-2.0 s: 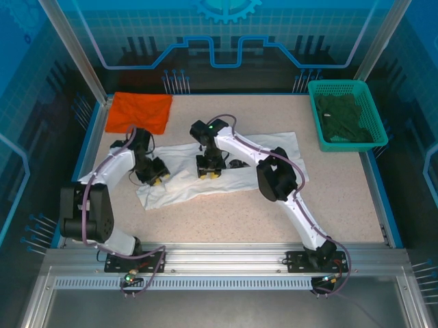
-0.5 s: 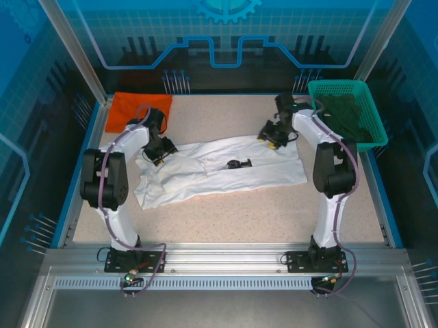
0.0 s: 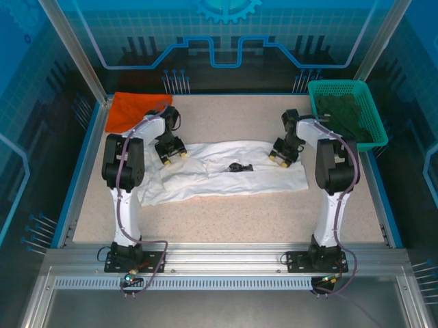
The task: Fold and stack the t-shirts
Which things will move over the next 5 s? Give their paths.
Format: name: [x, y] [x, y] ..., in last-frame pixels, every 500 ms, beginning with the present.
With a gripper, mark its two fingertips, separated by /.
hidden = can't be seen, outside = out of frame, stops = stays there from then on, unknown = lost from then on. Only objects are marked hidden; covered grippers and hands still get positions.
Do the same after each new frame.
white t-shirt: [218, 171] [243, 182] [244, 180] [249, 176] [261, 171] [262, 166] [251, 167] [239, 171] stops
robot's left gripper: [170, 163]/[181, 157] [204, 146]/[217, 143] [216, 136]/[232, 129] [178, 157]/[190, 149] [201, 142]/[211, 136] [206, 124]/[219, 118] [190, 122]/[205, 114] [179, 134]/[197, 122] [190, 194]/[207, 185] [203, 237]/[215, 232] [203, 243]/[213, 240]
robot's right gripper: [273, 160]/[281, 165] [282, 190]/[292, 198] [290, 194]/[300, 204] [265, 193]/[277, 198] [263, 208]/[275, 212] [258, 204]/[270, 209] [236, 210]/[248, 215] [199, 213]/[213, 216] [261, 190]/[273, 196] [276, 226]/[285, 232] [270, 235]/[279, 240]

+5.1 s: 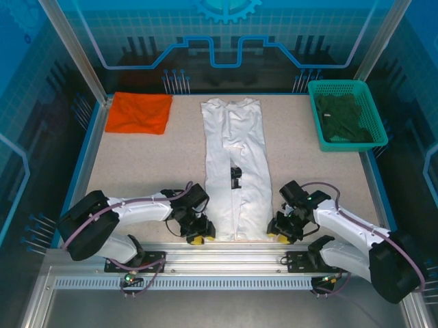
white t-shirt: [237, 171] [236, 172] [236, 173] [234, 162] [234, 150] [234, 146] [234, 146] [234, 146] [232, 154] [229, 167] [229, 171]
robot's left gripper: [203, 243]/[213, 240] [207, 241]/[211, 239] [206, 241]/[206, 241] [205, 220]/[206, 220] [210, 165]/[210, 165] [209, 152]/[210, 152] [204, 153]/[208, 150] [207, 149]/[214, 145] [218, 187]/[224, 185] [197, 212]/[204, 210] [202, 184]/[208, 182]
robot's right gripper: [269, 235]/[278, 240] [270, 237]/[275, 240] [270, 239]/[271, 239] [265, 215]/[265, 215] [262, 163]/[262, 164] [260, 151]/[260, 151] [259, 146]/[263, 149] [264, 154]/[270, 159] [254, 184]/[257, 187] [248, 209]/[253, 212] [254, 187]/[259, 190]

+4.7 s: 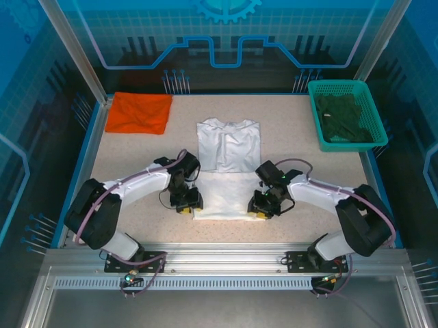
robot's left gripper: [190, 212]/[199, 210] [210, 178]/[214, 177] [198, 174]/[206, 171] [220, 189]/[225, 187] [200, 216]/[211, 213] [219, 209]/[227, 208] [233, 226]/[237, 226] [196, 223]/[205, 223] [192, 221]/[201, 217] [196, 222]/[203, 218] [195, 228]/[202, 224]
robot's right gripper: [251, 213]/[257, 215] [253, 179]/[257, 182] [262, 179]/[266, 182] [245, 197]/[249, 200] [247, 213]/[251, 215] [251, 213]/[255, 215] [255, 219]/[257, 221] [258, 218]/[263, 220] [265, 214]/[275, 218] [266, 222]/[275, 226] [265, 222]/[273, 225]

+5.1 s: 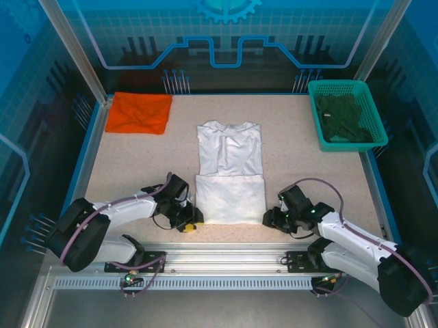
white t-shirt: [230, 174] [230, 174] [230, 176] [230, 185] [227, 185] [228, 167] [228, 154] [226, 150] [224, 151] [227, 165] [233, 181]
robot's left gripper: [195, 228]/[203, 225] [199, 226]/[202, 224] [199, 220]/[199, 219] [198, 240]/[198, 240] [197, 227]/[197, 227] [201, 169]/[202, 169] [199, 139]/[199, 138] [181, 134]/[187, 121] [214, 139]/[222, 131] [212, 180]/[221, 175] [200, 198]/[211, 194]
robot's right gripper: [264, 222]/[272, 225] [262, 222]/[266, 223] [263, 218]/[263, 218] [266, 236]/[266, 236] [264, 227]/[265, 227] [259, 161]/[259, 161] [249, 125]/[250, 125] [244, 115]/[251, 125] [241, 131]/[249, 136] [248, 172]/[254, 176] [255, 197]/[266, 204]

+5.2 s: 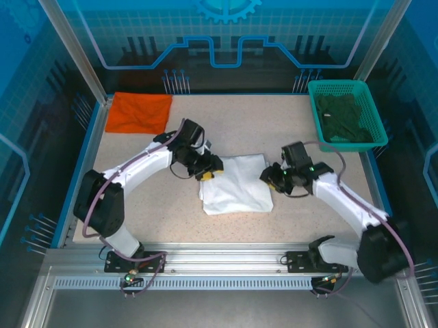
white t-shirt: [236, 184] [235, 184] [231, 182] [231, 183] [229, 185] [228, 186] [222, 187] stops
robot's left gripper: [213, 177]/[222, 173] [207, 166]/[214, 161] [218, 156]/[226, 150] [217, 208]/[226, 205] [217, 201]/[227, 198] [240, 210]/[247, 208] [222, 209]/[236, 206] [196, 213]/[206, 209] [188, 193]/[202, 189] [204, 178]/[213, 175] [203, 175]/[215, 171]
robot's right gripper: [262, 179]/[268, 183] [260, 164]/[264, 167] [250, 165]/[254, 167] [256, 202]/[261, 205] [261, 199]/[266, 202] [262, 213]/[265, 215] [261, 204]/[264, 206] [241, 212]/[246, 214] [253, 199]/[257, 202] [249, 182]/[251, 183] [254, 183]/[257, 185]

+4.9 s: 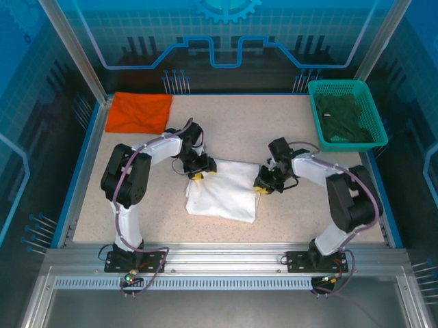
robot's left gripper: [202, 178]/[214, 174] [205, 185]/[216, 181] [199, 184]/[215, 178] [186, 174]/[204, 166] [192, 180]/[209, 175] [195, 182]/[212, 178] [198, 183]/[215, 181] [200, 192]/[217, 190] [193, 197]/[212, 194] [195, 197]/[211, 193] [202, 195]/[216, 194]
robot's right gripper: [255, 188]/[258, 190] [251, 198]/[253, 200] [254, 189]/[260, 192] [254, 186]/[267, 191] [259, 189]/[274, 196] [253, 192]/[268, 200] [253, 192]/[267, 200] [251, 193]/[264, 200] stops

